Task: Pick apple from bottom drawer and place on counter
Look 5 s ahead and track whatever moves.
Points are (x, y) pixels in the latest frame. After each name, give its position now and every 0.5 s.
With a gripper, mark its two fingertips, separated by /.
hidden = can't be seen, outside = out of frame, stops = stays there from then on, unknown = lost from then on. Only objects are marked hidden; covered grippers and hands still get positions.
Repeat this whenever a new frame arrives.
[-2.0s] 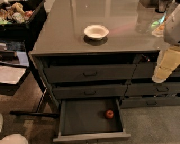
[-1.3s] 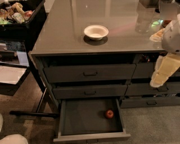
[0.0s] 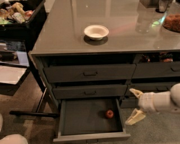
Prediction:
robot gripper: (130, 89)/(126, 123) (130, 90)/(126, 123) (127, 90)/(122, 122) (120, 93)/(117, 121) (115, 97)/(113, 123) (111, 99)/(111, 123) (109, 100)/(109, 123) (108, 99)/(108, 122) (109, 99)/(107, 120) (110, 100)/(109, 120) (111, 102)/(110, 122)

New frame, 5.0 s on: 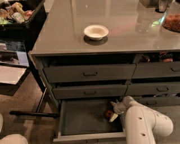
red apple: (109, 114) (109, 114) (110, 113) (113, 112) (118, 112) (124, 111) (132, 109) (137, 95) (139, 79) (136, 70) (133, 61)
robot gripper: (111, 102)/(110, 122) (109, 104)/(108, 122) (109, 106)/(109, 119) (112, 106)/(112, 117) (118, 106)/(117, 118) (124, 105)/(124, 118) (131, 102)/(133, 117) (136, 87)/(137, 104) (138, 70)/(138, 89) (135, 61)/(134, 80) (133, 51)/(131, 71)

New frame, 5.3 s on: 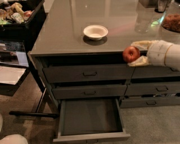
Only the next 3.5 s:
red apple: (131, 55) (122, 45) (113, 35) (113, 36) (114, 38) (115, 37) (117, 38) (120, 39)
robot gripper: (131, 44)/(128, 65) (123, 35)/(119, 54) (114, 26)/(109, 43) (115, 28)/(109, 43) (116, 31)/(110, 44) (117, 30)/(110, 43) (121, 26)/(110, 45) (124, 23)/(110, 47)

